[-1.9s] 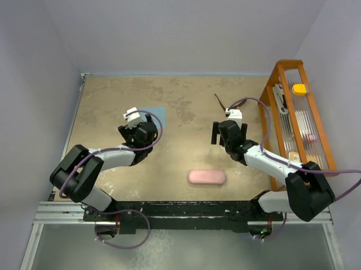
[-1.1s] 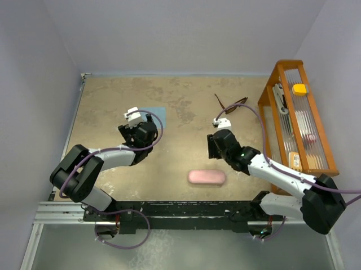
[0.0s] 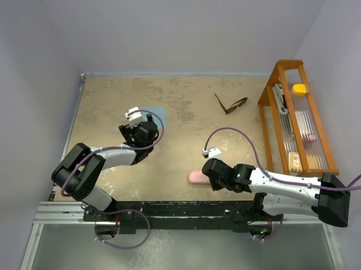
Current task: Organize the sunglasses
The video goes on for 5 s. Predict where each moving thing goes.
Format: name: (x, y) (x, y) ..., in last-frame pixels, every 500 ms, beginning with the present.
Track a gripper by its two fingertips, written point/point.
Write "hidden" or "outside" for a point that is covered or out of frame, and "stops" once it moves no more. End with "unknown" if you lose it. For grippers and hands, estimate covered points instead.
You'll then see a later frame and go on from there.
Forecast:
robot's right gripper: (213, 182)/(213, 182) (217, 185)/(217, 185) (214, 188)/(214, 188) (202, 186)/(202, 186) (198, 180)/(198, 180) (196, 176)/(196, 176) (190, 175)/(202, 165) (199, 175)/(213, 164) (201, 185)/(213, 174) (199, 184)/(212, 173) (197, 182)/(210, 172)

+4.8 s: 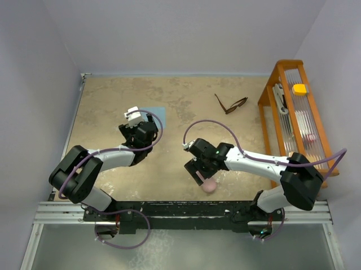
pink glasses case: (204, 175) (204, 175) (204, 175) (204, 174) (204, 172) (198, 151) (192, 131) (186, 115) (185, 113) (184, 114) (178, 120)
robot's left gripper: (130, 129)/(149, 121) (130, 129)/(149, 122) (131, 129)/(149, 122) (131, 129)/(149, 122) (130, 129)/(148, 122) (132, 129)/(150, 122) (140, 126)/(158, 121) (159, 118)/(175, 120) (164, 108)/(175, 114) (171, 112)/(174, 121) (172, 114)/(174, 124)
robot's right gripper: (198, 182)/(210, 171) (196, 182)/(208, 172) (197, 182)/(209, 172) (198, 181)/(207, 173) (198, 180)/(207, 173) (186, 161)/(196, 153) (187, 135)/(197, 129) (180, 118)/(188, 112) (180, 118)/(186, 112) (179, 120)/(184, 113) (173, 127)/(176, 120)

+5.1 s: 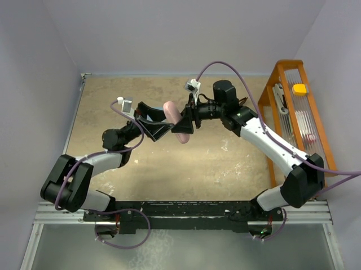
robot's left gripper: (172, 113)/(173, 124) (171, 112)/(170, 126) (175, 114)/(173, 128) (178, 115)/(176, 129) stops

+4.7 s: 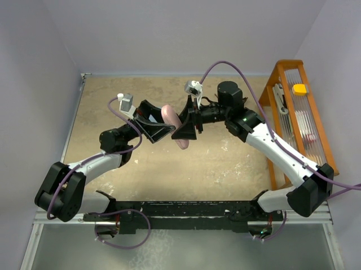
pink glasses case: (175, 127) (175, 126) (175, 126) (174, 124) (176, 122) (178, 121) (180, 121) (181, 121) (183, 122) stops
robot's left gripper: (177, 115)/(175, 126) (177, 116)/(175, 124) (177, 116)/(175, 124) (175, 114)/(173, 123) (176, 114)/(174, 124) (177, 114)/(175, 124) (178, 115)/(177, 127) (180, 117)/(179, 129) (181, 121)/(181, 133) (181, 122)/(182, 136) (181, 122)/(182, 136)
robot's right gripper: (172, 135)/(172, 125) (172, 135)/(172, 125) (172, 135)/(172, 125) (173, 130)/(172, 121) (177, 127)/(174, 119) (181, 124)/(176, 118) (185, 124)/(179, 118) (187, 123)/(181, 117) (189, 119)/(183, 113) stops

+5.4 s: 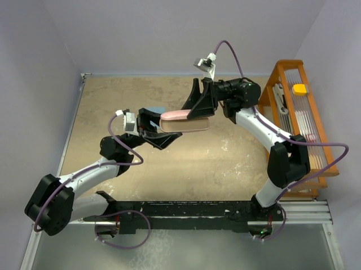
pink glasses case: (185, 121) (186, 123) (187, 123) (188, 124) (187, 122) (186, 118) (190, 103) (188, 102) (189, 115) (188, 126) (187, 128)
robot's left gripper: (180, 122)/(182, 136) (181, 124)/(183, 138) (182, 125)/(184, 140) (182, 125)/(184, 140) (181, 125)/(184, 140) (180, 127)/(183, 141) (182, 145)/(183, 148) (180, 135)/(181, 139) (170, 128)/(172, 131) (155, 117)/(158, 119) (154, 116)/(157, 117)
robot's right gripper: (188, 115)/(182, 111) (189, 115)/(183, 112) (189, 112)/(183, 113) (189, 111)/(184, 112) (188, 109)/(183, 112) (188, 108)/(183, 112) (198, 83)/(191, 88) (190, 88)/(187, 92) (187, 104)/(188, 106) (185, 119)/(188, 121) (181, 120)/(185, 122)

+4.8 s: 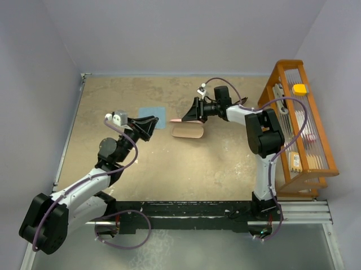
robot's left gripper: (154, 116)/(157, 117) (154, 116)/(157, 117) (156, 117)/(158, 118) (155, 116)/(158, 118) (155, 116)/(158, 117) (155, 116)/(158, 117) (156, 116)/(158, 117) (156, 116)/(159, 118) (156, 116)/(159, 117) (145, 118)/(152, 117) (138, 117)/(145, 114)
robot's right gripper: (183, 120)/(186, 122) (181, 120)/(184, 122) (182, 115)/(185, 118) (188, 108)/(194, 109) (200, 126)/(201, 126) (201, 134)/(201, 134) (201, 135)/(201, 135) (200, 131)/(200, 131) (199, 129)/(199, 129) (202, 123)/(202, 123) (204, 123)/(204, 123)

